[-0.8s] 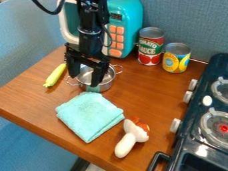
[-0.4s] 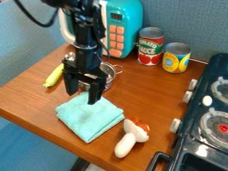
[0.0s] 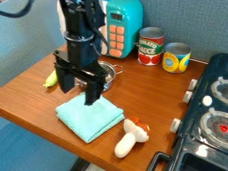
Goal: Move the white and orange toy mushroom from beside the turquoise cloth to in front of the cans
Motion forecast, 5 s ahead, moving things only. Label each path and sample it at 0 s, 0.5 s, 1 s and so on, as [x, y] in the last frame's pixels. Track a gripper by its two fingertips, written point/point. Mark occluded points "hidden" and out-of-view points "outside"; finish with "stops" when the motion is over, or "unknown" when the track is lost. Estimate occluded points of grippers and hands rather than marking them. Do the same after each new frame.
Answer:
white and orange toy mushroom: [132, 137] [132, 137] [132, 137] [134, 138] [136, 139] [138, 141] [144, 120] [153, 89] [166, 81] [168, 81] [160, 83]
black robot gripper: [66, 92]/[88, 105] [79, 118]/[101, 132] [92, 138]/[114, 155] [103, 145]/[123, 160] [113, 147]/[128, 159] [124, 149]/[134, 157] [131, 126]/[138, 132] [140, 95]/[146, 100] [154, 88]/[160, 91] [156, 88]/[163, 91] [134, 69]/[153, 71]

